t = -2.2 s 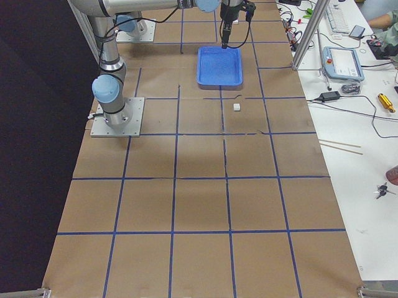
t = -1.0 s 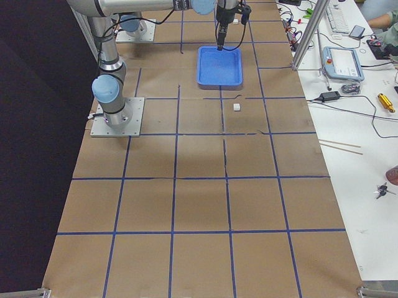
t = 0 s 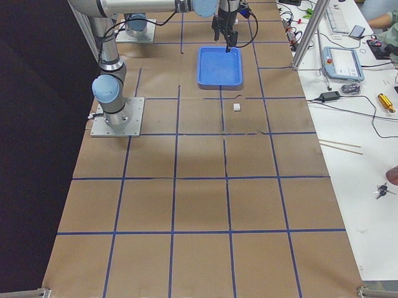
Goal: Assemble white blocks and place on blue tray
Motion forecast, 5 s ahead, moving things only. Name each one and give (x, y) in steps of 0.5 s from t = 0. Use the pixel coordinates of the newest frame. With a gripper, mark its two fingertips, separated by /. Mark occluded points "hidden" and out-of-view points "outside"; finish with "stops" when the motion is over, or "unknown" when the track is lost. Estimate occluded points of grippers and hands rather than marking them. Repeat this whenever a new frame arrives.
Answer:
small white block: (236, 22) hidden hidden hidden (236, 22) (235, 21) (234, 22) (231, 30) (227, 39) (223, 50) (219, 61)
robot's left gripper: outside outside (240, 8)/(228, 10) (241, 17)/(230, 19) (240, 21)/(229, 22) (238, 22)/(229, 24) (237, 21)/(232, 22) (237, 23)/(232, 23) (231, 36)/(225, 35) (224, 53)/(219, 52) (221, 63)/(215, 63)
robot's right gripper: (217, 42)/(228, 53) (221, 55)/(239, 62) (227, 70)/(246, 72) (232, 81)/(250, 81) (235, 92)/(252, 91) (234, 100)/(250, 99) (233, 102)/(249, 102) (231, 106)/(246, 105) (227, 108)/(242, 106) (226, 108)/(241, 106) (229, 108)/(242, 106)

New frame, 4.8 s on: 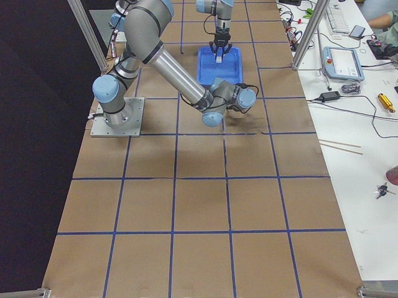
robot's left gripper: (221, 60)/(216, 60) (220, 65)/(215, 64) (223, 63)/(212, 62) (222, 48)/(209, 47) (216, 27)/(202, 26) (214, 7)/(201, 8) outside/(203, 1) outside/(206, 1) stops
robot's right gripper: (227, 108)/(241, 106) (231, 108)/(241, 107) (234, 107)/(240, 106) (240, 101)/(247, 101) (232, 84)/(239, 83) (223, 71)/(229, 71) (217, 66)/(222, 66) (216, 67)/(222, 66) stops

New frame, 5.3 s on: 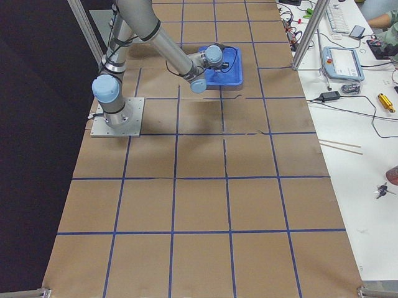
robot's right gripper: (215, 69)/(220, 69) (214, 68)/(219, 68) (214, 68)/(219, 68) (213, 68)/(219, 68) (210, 67)/(224, 67) (215, 64)/(229, 65) (215, 60)/(229, 65) (217, 58)/(230, 66) (217, 58)/(224, 70) (221, 49)/(226, 62) (224, 41)/(225, 53)

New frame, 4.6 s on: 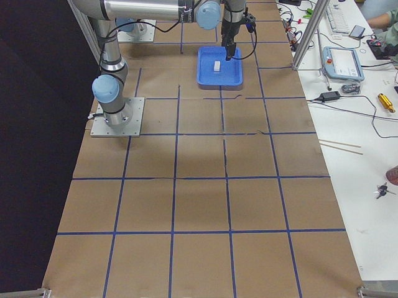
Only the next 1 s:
robot's right gripper: (223, 47)/(227, 60) (223, 38)/(224, 50) (224, 35)/(226, 48)

